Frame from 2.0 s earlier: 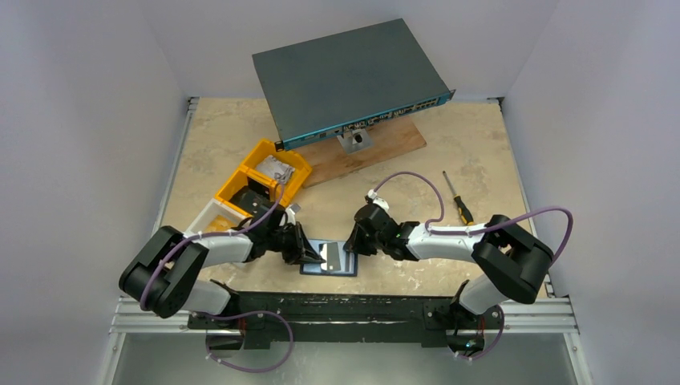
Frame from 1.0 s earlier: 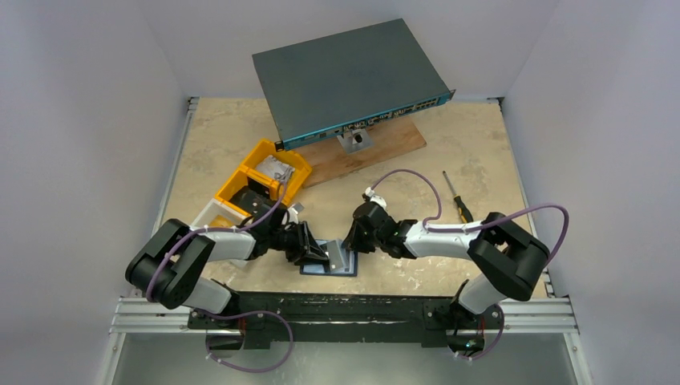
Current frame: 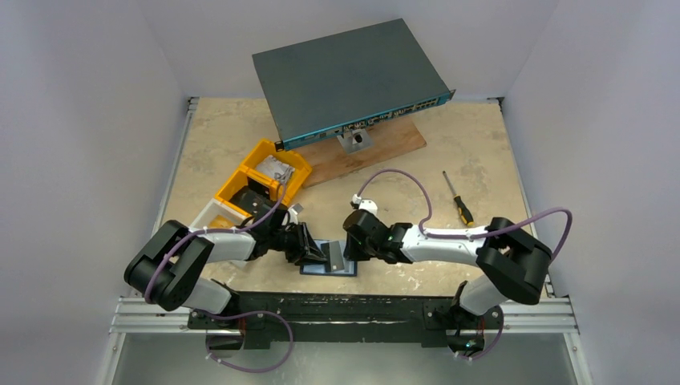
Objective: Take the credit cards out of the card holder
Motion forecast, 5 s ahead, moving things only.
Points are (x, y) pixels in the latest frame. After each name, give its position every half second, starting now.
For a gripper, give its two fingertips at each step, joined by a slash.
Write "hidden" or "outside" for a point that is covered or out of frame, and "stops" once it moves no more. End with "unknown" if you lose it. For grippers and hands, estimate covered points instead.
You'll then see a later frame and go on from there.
black credit card: (335, 256) (329, 256) (315, 249) (291, 224) (256, 198) (253, 199) (251, 199) hidden (251, 199) stops
robot's left gripper: (322, 261)/(325, 258) (322, 260)/(324, 259) (312, 254)/(312, 254) (287, 224)/(287, 224) (251, 202)/(251, 202) (243, 195)/(258, 184) (263, 213)/(280, 205) (303, 245)/(320, 246) (334, 247)/(350, 250) (340, 257)/(353, 261) (349, 256)/(350, 256)
robot's right gripper: (345, 253)/(347, 253) (336, 253)/(338, 253) (336, 254)/(338, 254) (321, 244)/(345, 242) (316, 229)/(346, 225) (327, 222)/(358, 220) (336, 226)/(367, 227) (357, 225)/(386, 232) (369, 220)/(397, 229) (376, 227)/(403, 237) (373, 231)/(396, 239)

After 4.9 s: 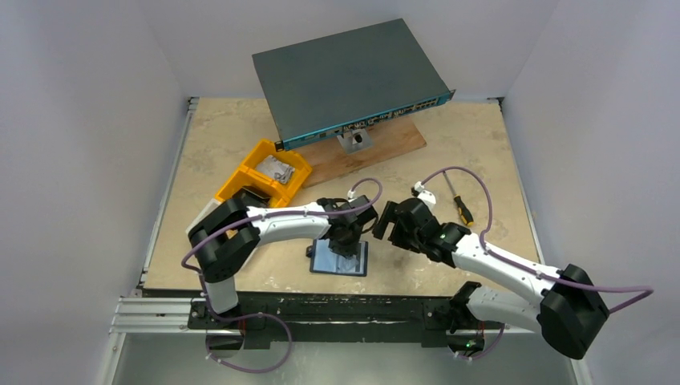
blue card holder: (338, 257) (341, 258) (347, 262) (346, 261) (344, 260) (344, 259) (344, 260) (344, 261) (349, 261) (358, 259) (360, 259)
silver credit card with black stripe: hidden hidden (361, 265) (360, 263) (359, 262) (359, 262) (359, 262) (359, 263) (364, 263) (373, 260) (375, 261)
robot's left gripper: (348, 256)/(350, 257) (350, 255)/(350, 255) (348, 256)/(352, 255) (321, 245)/(330, 245) (315, 251)/(323, 251) (328, 246)/(338, 247) (348, 256)/(361, 261) (347, 262)/(362, 270) (353, 262)/(362, 266) (364, 262)/(365, 262) (365, 262)/(365, 262)
robot's right gripper: (374, 230)/(399, 239) (366, 243)/(374, 245) (352, 248)/(358, 249) (342, 254)/(347, 254) (334, 253)/(339, 254) (361, 225)/(369, 227) (384, 236)/(394, 240) (386, 236)/(398, 241) (385, 238)/(396, 243) (377, 243)/(387, 246) (375, 244)/(385, 247)

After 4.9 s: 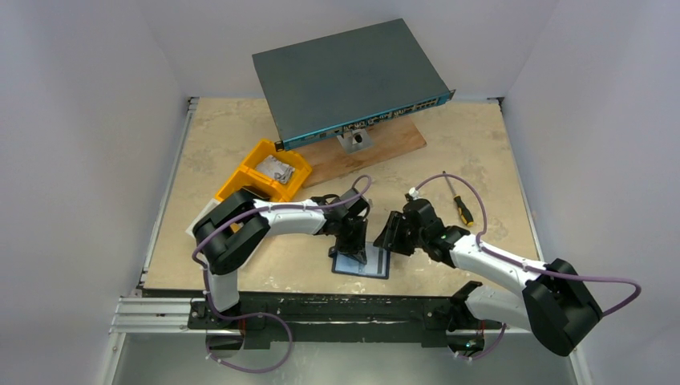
robot's right gripper: (375, 243)/(385, 246) (374, 245)/(387, 249) (377, 249)/(387, 252) (383, 250)/(385, 251) (382, 249)/(383, 250) (381, 249)/(382, 250) (380, 250)/(381, 251) (373, 249)/(374, 249) stops

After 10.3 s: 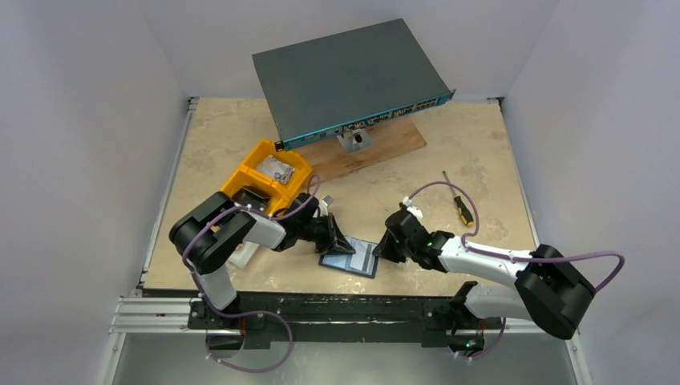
silver credit card with black stripe: (359, 256) (352, 255) (342, 253) (329, 247) (312, 238) (286, 216) (271, 185) (268, 166) (271, 167) stops
robot's left gripper: (354, 251)/(354, 250) (348, 250)/(348, 250) (335, 247)/(336, 247) (325, 242)/(325, 242) (305, 232)/(305, 232) (277, 218)/(277, 218) (262, 174)/(262, 173) (257, 156)/(257, 156) (256, 161)/(261, 151) (248, 165)/(258, 150) (284, 217)/(302, 210)
robot's right gripper: (376, 252)/(377, 252) (376, 252)/(377, 252) (377, 252)/(378, 252) (372, 246)/(383, 250) (355, 226)/(380, 232) (353, 223)/(379, 227) (352, 221)/(379, 223) (354, 219)/(380, 222) (355, 220)/(382, 223) (356, 219)/(383, 223) (365, 221)/(393, 228)

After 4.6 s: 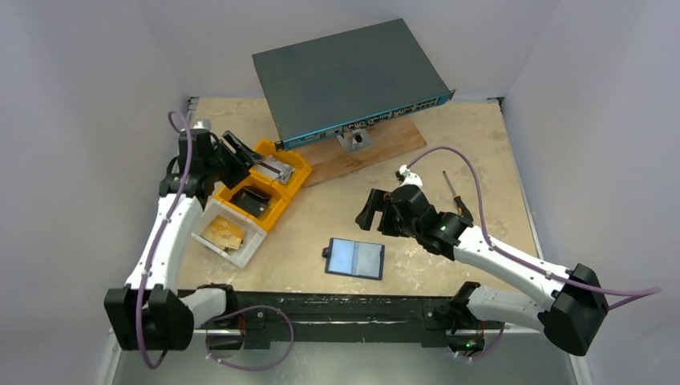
robot's left gripper: (250, 172)/(263, 158) (301, 231)/(320, 228) (359, 254)/(376, 260) (363, 261)/(377, 267) (366, 263)/(368, 264) (359, 259)/(360, 259) (364, 260)/(365, 260) (356, 259)/(362, 260) (333, 253)/(339, 254) (339, 256)/(345, 257) (367, 252)/(379, 258)
robot's right gripper: (357, 219)/(384, 223) (371, 221)/(398, 230) (393, 222)/(418, 237) (402, 229)/(426, 246) (403, 230)/(428, 248) (377, 241)/(395, 249) (363, 242)/(379, 247) (356, 242)/(371, 247) (333, 247)/(348, 251) (338, 236)/(355, 241) (392, 230)/(412, 245)

